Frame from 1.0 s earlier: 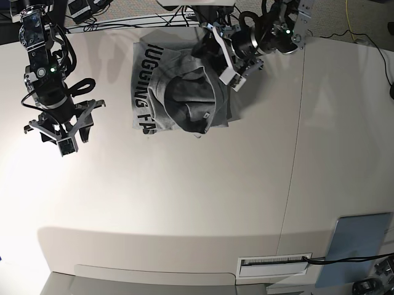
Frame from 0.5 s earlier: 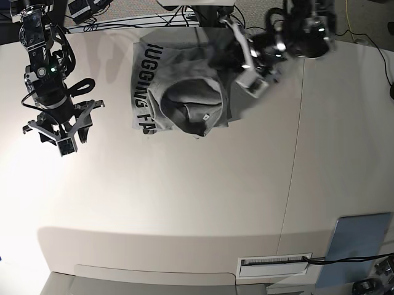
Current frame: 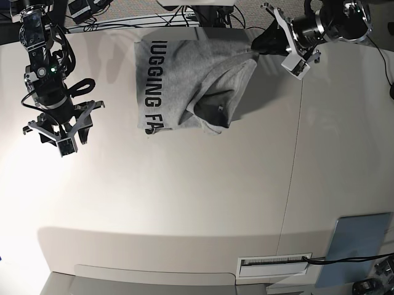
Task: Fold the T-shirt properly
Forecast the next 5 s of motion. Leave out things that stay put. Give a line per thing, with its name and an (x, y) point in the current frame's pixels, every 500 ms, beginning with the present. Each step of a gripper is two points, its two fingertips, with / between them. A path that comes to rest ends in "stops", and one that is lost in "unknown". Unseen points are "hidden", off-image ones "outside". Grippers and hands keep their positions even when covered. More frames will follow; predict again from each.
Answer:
grey T-shirt with black lettering: (190, 85) (190, 85) (190, 85) (190, 85) (192, 86) (205, 90) (229, 97) (239, 100) (239, 100) (240, 103) (241, 111)
robot's left gripper: (255, 52)/(254, 50) (276, 99)/(257, 87) (241, 134)/(225, 127) (232, 131)/(222, 127) (216, 124)/(214, 123) (262, 127)/(261, 126) (294, 135)/(293, 135) (306, 141)/(290, 139) (267, 111)/(267, 111) (254, 65)/(254, 65) (242, 66)/(241, 66)
robot's right gripper: (85, 134)/(68, 140) (85, 134)/(68, 139) (85, 133)/(68, 138) (85, 133)/(68, 138) (84, 131)/(67, 137) (85, 132)/(67, 138) (85, 132)/(67, 138) (89, 136)/(71, 142) (106, 171)/(106, 171) (195, 180)/(195, 180) (204, 149)/(203, 149)

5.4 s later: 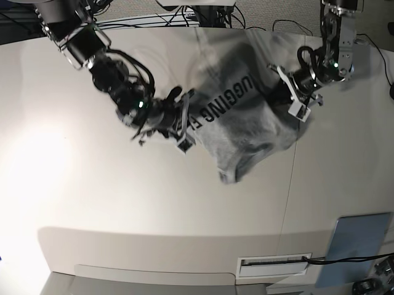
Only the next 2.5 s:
grey T-shirt with black lettering: (243, 117) (226, 125) stops
robot's left gripper: (274, 101)/(274, 101) (273, 131)/(273, 130) (302, 92)/(302, 92) (308, 13)/(308, 13) outside outside
robot's right gripper: (184, 120)/(184, 120) (157, 105)/(157, 105) (100, 88)/(100, 88) (106, 13)/(106, 13) outside outside

